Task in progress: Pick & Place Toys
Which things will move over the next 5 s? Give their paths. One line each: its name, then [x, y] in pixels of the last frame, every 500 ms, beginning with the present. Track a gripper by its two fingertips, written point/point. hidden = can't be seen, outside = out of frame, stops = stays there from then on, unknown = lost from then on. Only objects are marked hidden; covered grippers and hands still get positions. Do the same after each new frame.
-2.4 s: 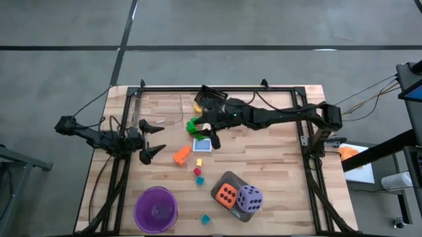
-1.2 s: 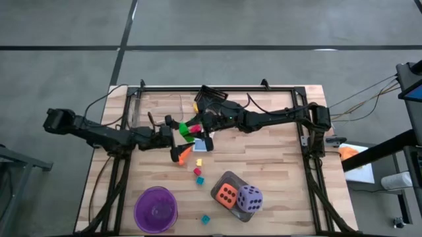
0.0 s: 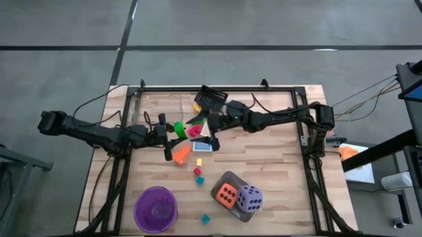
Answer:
long green toy block: [180, 130] [170, 117] [165, 108] [166, 115] stops
orange toy block: [182, 155] [182, 155] [182, 155] [182, 155] [182, 155] [182, 155] [182, 155] [182, 155] [182, 155] [184, 152] [187, 143]
robot's left gripper: [186, 130]/[187, 138] [173, 118]/[177, 124] [166, 111]/[171, 115] [163, 111]/[173, 119] [172, 109]/[178, 118] [180, 136]/[185, 147] [182, 145]/[189, 156] [180, 148]/[187, 159] [179, 151]/[183, 157] [183, 150]/[186, 156] [190, 142]/[191, 148]
robot's right gripper: [191, 139]/[188, 124] [218, 142]/[213, 126] [222, 143]/[217, 126] [220, 143]/[216, 127] stops

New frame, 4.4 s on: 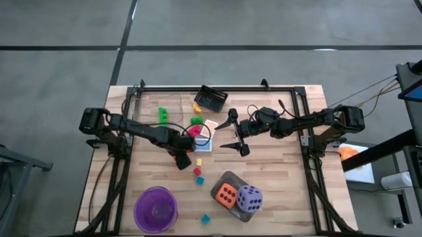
orange toy block: [182, 155] [189, 145] [184, 135] [175, 115] [166, 106] [168, 109] [170, 112] [174, 113] stops
robot's left gripper: [181, 152]/[183, 157] [189, 143]/[191, 150] [184, 132]/[186, 138] [174, 112]/[178, 117] [165, 106]/[170, 109] [168, 110]/[172, 114] [168, 111]/[176, 117] [170, 105]/[181, 114] [183, 112]/[189, 124] [189, 133]/[190, 147] [189, 144]/[192, 154]

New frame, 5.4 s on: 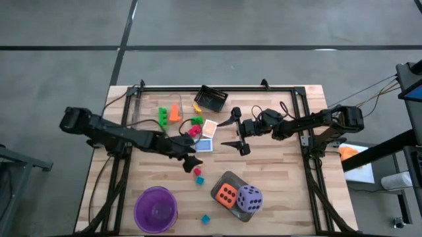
small yellow toy block: [199, 162] hidden hidden hidden hidden hidden hidden [189, 147] [176, 126] [171, 122] [171, 123]
robot's left gripper: [196, 152]/[203, 163] [196, 158]/[206, 169] [197, 159]/[206, 167] [195, 159]/[203, 166] [194, 160]/[201, 167] [196, 161]/[198, 164] [197, 161]/[199, 163] [194, 152]/[194, 156] [177, 125]/[179, 127] [165, 120]/[171, 124] [169, 119]/[177, 127]

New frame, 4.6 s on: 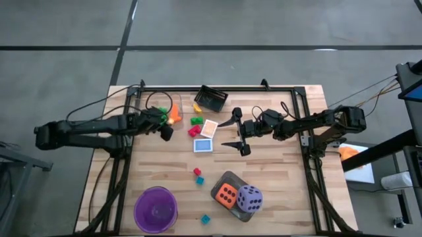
small red toy block: [197, 172] [197, 172] [197, 172] [197, 172] hidden hidden hidden hidden [188, 144] [170, 121] [163, 118]
robot's left gripper: [165, 120]/[172, 125] [172, 121]/[179, 130] [187, 145]/[188, 158] [198, 161]/[195, 175] [199, 165]/[195, 178] [200, 164]/[197, 175] [199, 168]/[198, 171] [194, 159]/[194, 162] [187, 141]/[188, 145] [166, 119]/[168, 121] [159, 117]/[164, 121]

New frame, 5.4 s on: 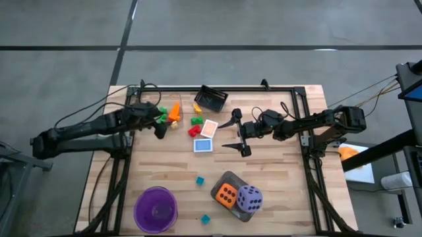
small teal toy block: [200, 180] [200, 180] [200, 180] [200, 180] [200, 180] [200, 180] hidden hidden [186, 139] [169, 117] [162, 115]
robot's left gripper: [165, 114]/[173, 123] [193, 146]/[193, 159] [201, 164]/[198, 178] [203, 175]/[200, 188] [203, 173]/[201, 186] [202, 175]/[201, 181] [200, 174]/[200, 179] [202, 163]/[201, 168] [187, 136]/[188, 141] [167, 113]/[170, 116] [162, 114]/[169, 120]
robot's right gripper: [222, 145]/[218, 128] [222, 145]/[218, 128] [225, 145]/[221, 128] [241, 142]/[238, 125] stops

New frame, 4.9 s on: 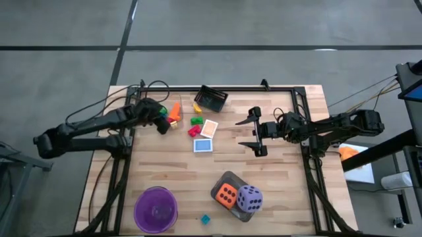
robot's left gripper: [163, 114]/[168, 118] [160, 111]/[169, 119] [159, 108]/[167, 116] [164, 111]/[167, 115] [163, 108]/[172, 119] [169, 116]/[171, 119] [170, 117]/[171, 121] [168, 115]/[172, 127] [170, 118]/[174, 132] [179, 114]/[181, 127] [188, 119]/[189, 132]
robot's right gripper: [238, 142]/[236, 125] [238, 142]/[236, 125] [238, 142]/[235, 125] [238, 142]/[235, 125] [238, 142]/[235, 125] [238, 142]/[235, 125] [238, 142]/[235, 125] [236, 140]/[234, 123] [217, 138]/[217, 122] [213, 138]/[212, 122] [213, 138]/[213, 122]

